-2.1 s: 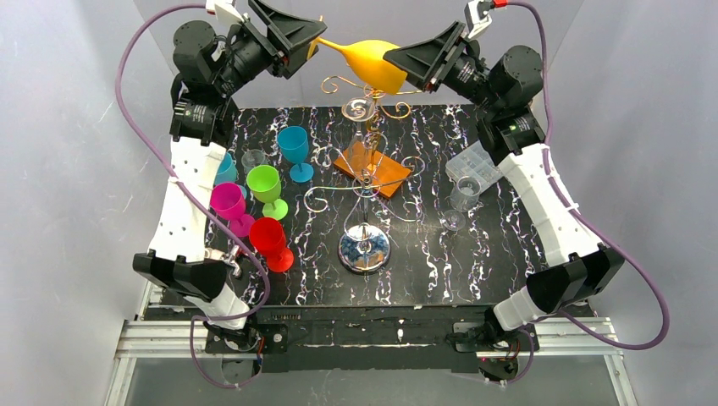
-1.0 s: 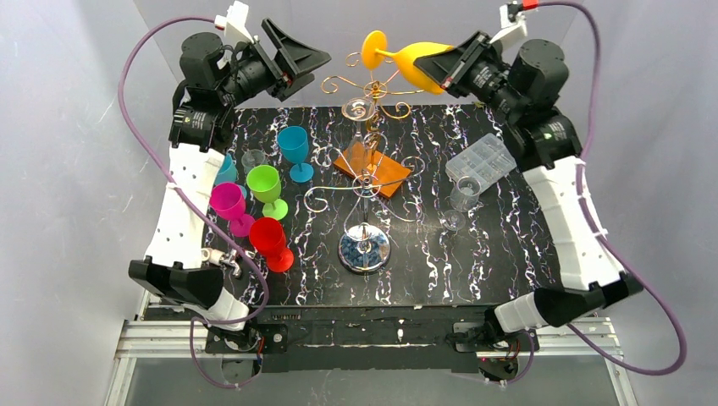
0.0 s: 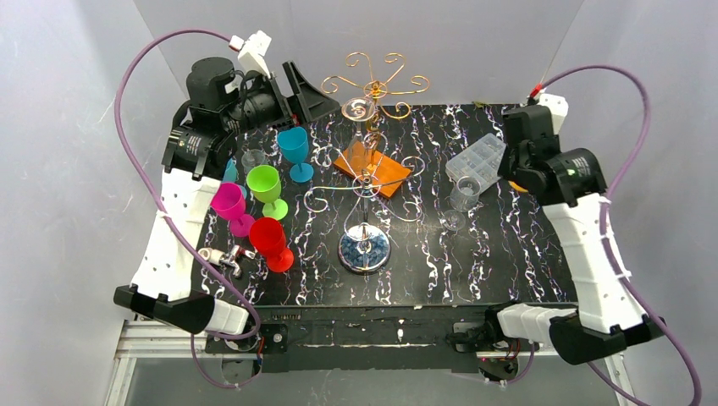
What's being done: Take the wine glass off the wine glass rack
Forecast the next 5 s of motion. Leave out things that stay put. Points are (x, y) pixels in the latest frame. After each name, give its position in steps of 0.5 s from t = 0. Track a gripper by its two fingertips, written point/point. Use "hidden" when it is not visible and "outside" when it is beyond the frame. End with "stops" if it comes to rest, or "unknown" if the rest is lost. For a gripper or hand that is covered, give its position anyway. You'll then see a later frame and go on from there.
yellow-orange plastic wine glass: (526, 172) (528, 207) (517, 206) stops
robot's left gripper: (314, 111)/(338, 104) (303, 130)/(331, 127) (305, 135)/(333, 132) (306, 135)/(333, 132) (310, 137)/(338, 134) (313, 122)/(344, 120) (331, 102)/(368, 115) (339, 101)/(375, 118) (344, 103)/(373, 118) (345, 100)/(371, 112) (342, 97)/(368, 110)
robot's right gripper: (516, 167)/(516, 167) (520, 193)/(520, 193) (506, 193)/(506, 193) (503, 195)/(505, 195) (501, 181)/(524, 191) (514, 144)/(542, 156) (472, 131)/(506, 141) (471, 122)/(506, 133) stops

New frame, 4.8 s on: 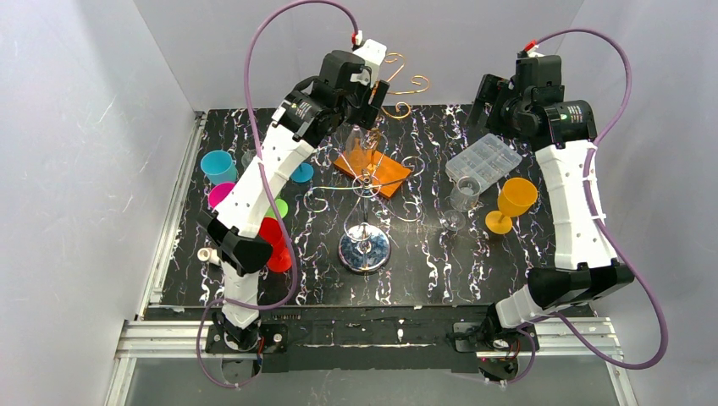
tall clear wine glass: (357, 133) (356, 132) (350, 126) (350, 119) (368, 122) (384, 132) (398, 143) (414, 149) (427, 154) (425, 161) (437, 164)
robot's left gripper: (344, 99)/(370, 111) (341, 97)/(367, 109) (336, 97)/(362, 108) (335, 87)/(362, 97) (354, 90)/(380, 102) (361, 95)/(387, 105) (365, 101)/(391, 109) (379, 110)/(404, 118) (387, 108)/(411, 114) (395, 112)/(418, 116) (400, 108)/(423, 111)
robot's right gripper: (470, 120)/(505, 131) (469, 121)/(504, 131) (468, 121)/(503, 132) (468, 122)/(503, 132) (468, 122)/(503, 132) (448, 122)/(479, 130) (422, 141)/(450, 145) (398, 144)/(425, 136) (396, 136)/(416, 126) (397, 134)/(407, 129) (405, 129)/(405, 129)

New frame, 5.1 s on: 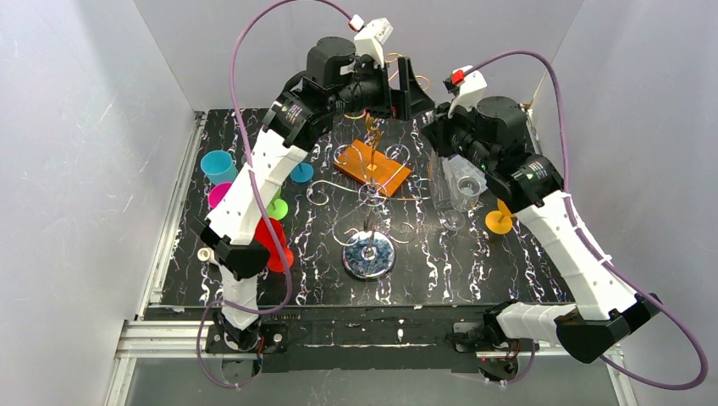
tall clear wine glass: (441, 164) (469, 134) (432, 104) (412, 81) (409, 82) (411, 77) (414, 73) (413, 71) (400, 64) (354, 60) (285, 78)
robot's left gripper: (405, 101)/(434, 104) (398, 95)/(429, 103) (362, 93)/(391, 126) (353, 106)/(377, 147) (368, 104)/(382, 126) (378, 92)/(384, 99) (378, 84)/(382, 88) (373, 82)/(377, 85) (356, 77)/(360, 79) (309, 77)/(314, 77) (212, 99)/(217, 98)
robot's right gripper: (426, 128)/(426, 128) (471, 92)/(471, 92) (441, 64)/(442, 64) (421, 39)/(421, 39) (419, 46)/(419, 47) (430, 42)/(430, 42) (433, 37)/(433, 37) (424, 36)/(424, 44) (416, 31)/(421, 54) (420, 43)/(435, 62) (400, 78)/(426, 89)

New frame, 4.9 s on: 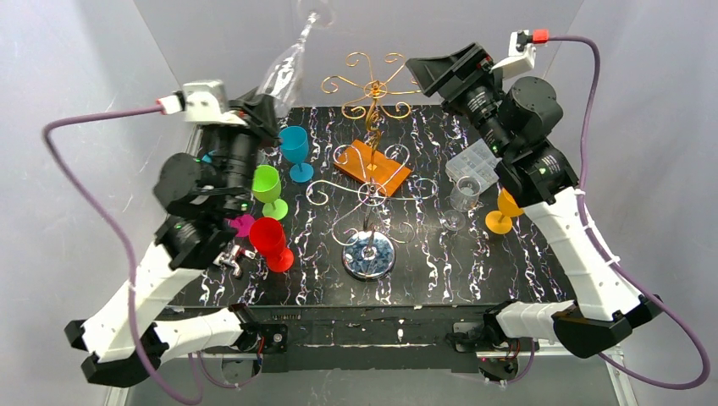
tall clear wine glass: (289, 67) (264, 121) (279, 166) (300, 178) (306, 191) (306, 195) stops
robot's left gripper: (265, 85)/(270, 85) (215, 128)/(220, 127) (261, 171)/(265, 171) (282, 175)/(286, 174) (290, 183)/(293, 183) (292, 189)/(295, 189) (286, 187)/(301, 186) (283, 175)/(310, 173) (276, 156)/(314, 151) (274, 127)/(312, 120) (256, 126)/(296, 121)
robot's right gripper: (411, 60)/(432, 75) (397, 91)/(425, 100) (403, 114)/(432, 120) (415, 124)/(447, 129) (421, 132)/(455, 136) (423, 137)/(457, 141) (424, 137)/(458, 141) (423, 136)/(457, 140) (420, 130)/(454, 134) (424, 115)/(459, 121) (433, 109)/(468, 116)

